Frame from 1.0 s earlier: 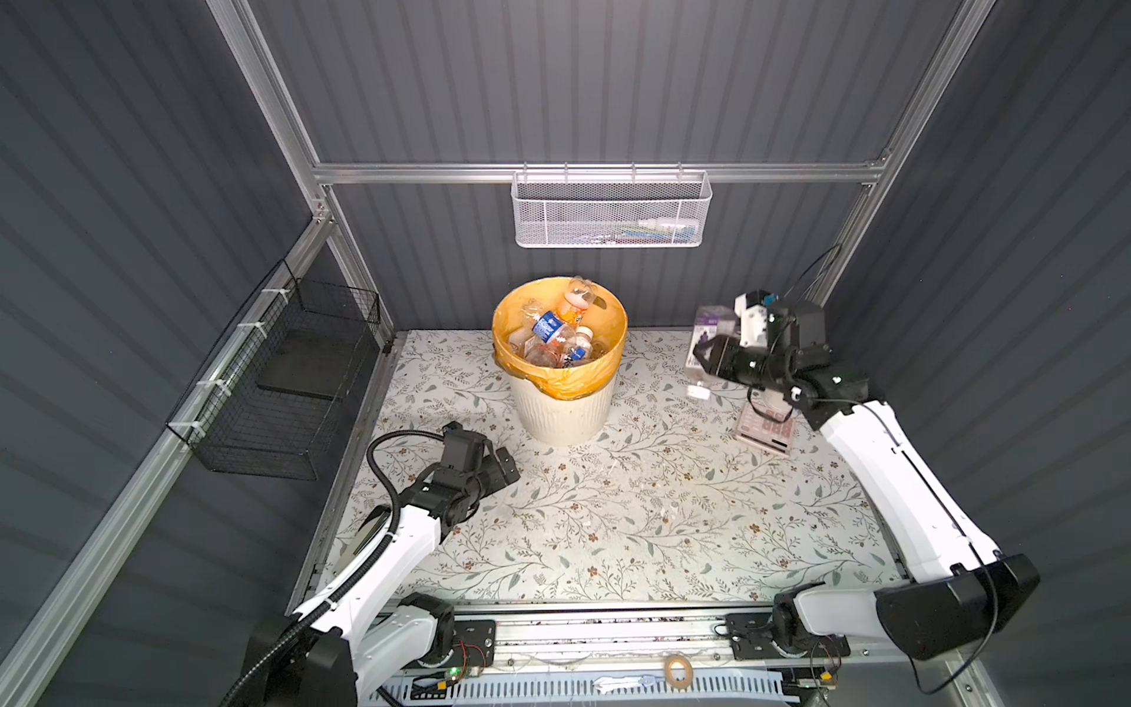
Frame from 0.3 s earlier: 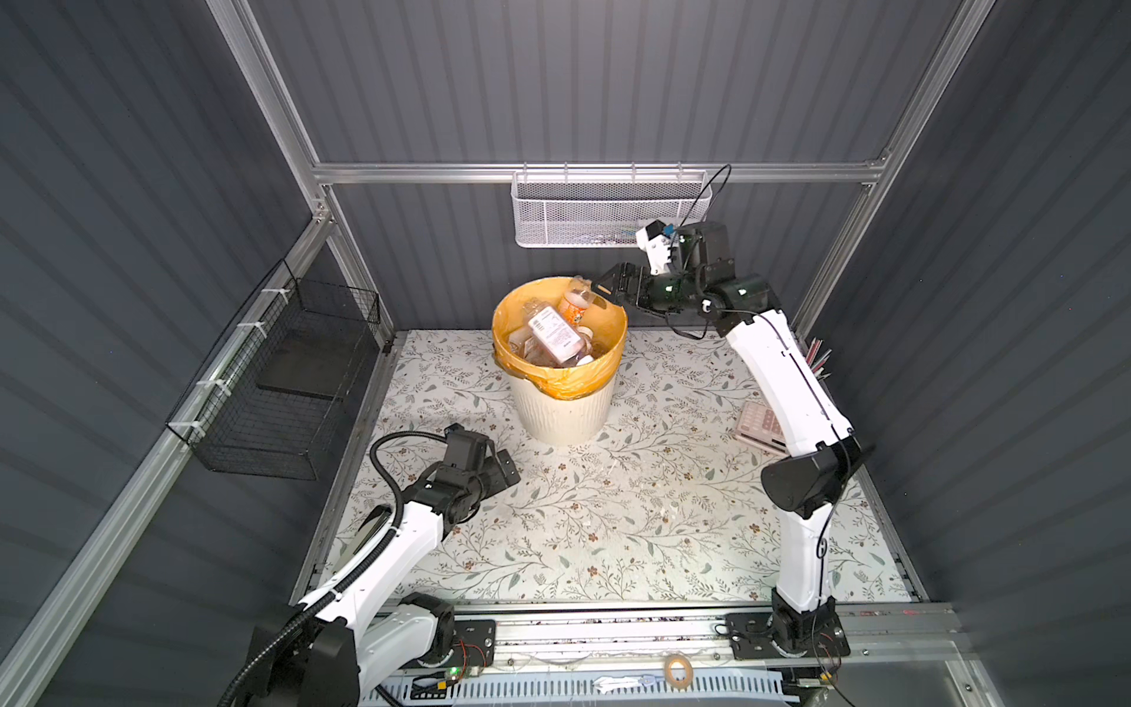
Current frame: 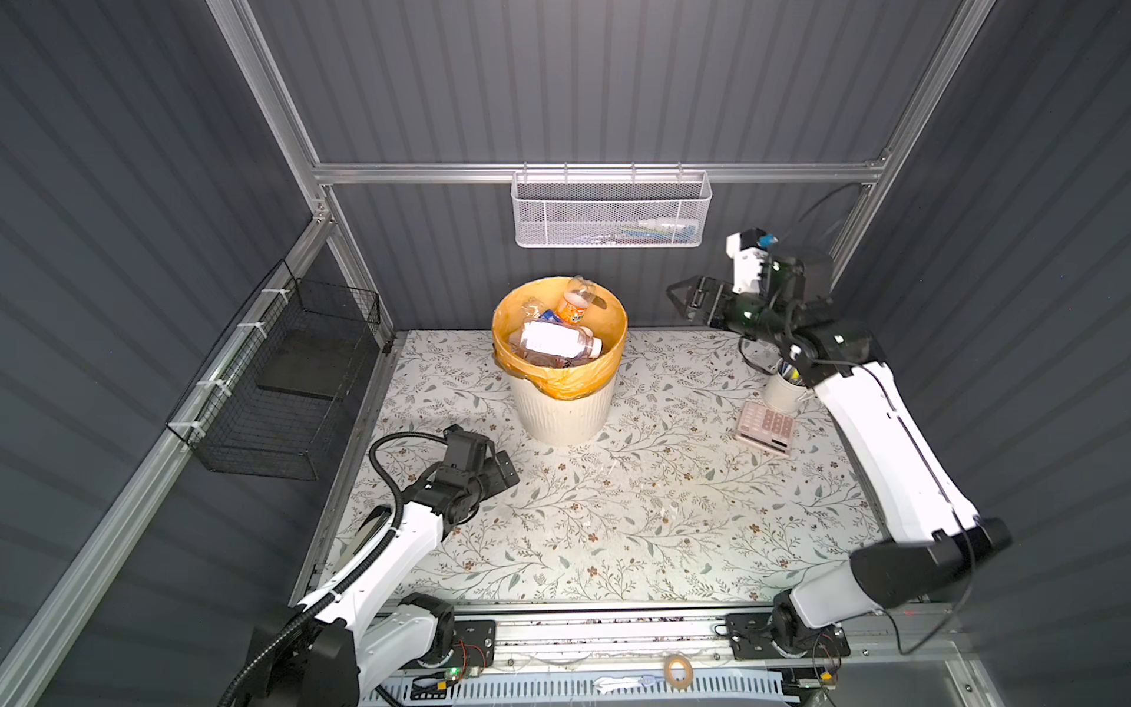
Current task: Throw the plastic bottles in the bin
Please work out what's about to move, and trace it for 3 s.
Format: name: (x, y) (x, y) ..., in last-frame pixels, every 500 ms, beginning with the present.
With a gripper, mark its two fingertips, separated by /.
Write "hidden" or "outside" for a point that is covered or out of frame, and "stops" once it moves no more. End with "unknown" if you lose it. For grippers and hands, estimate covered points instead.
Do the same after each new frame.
left gripper: (505, 452)/(516, 481) (487, 441)/(499, 469) (423, 443)/(490, 430) (397, 460)/(461, 441) (415, 442)/(475, 429) stops
right gripper: (682, 315)/(670, 288) (729, 416)/(764, 417) (728, 432)/(769, 438) (736, 418)/(782, 423) stops

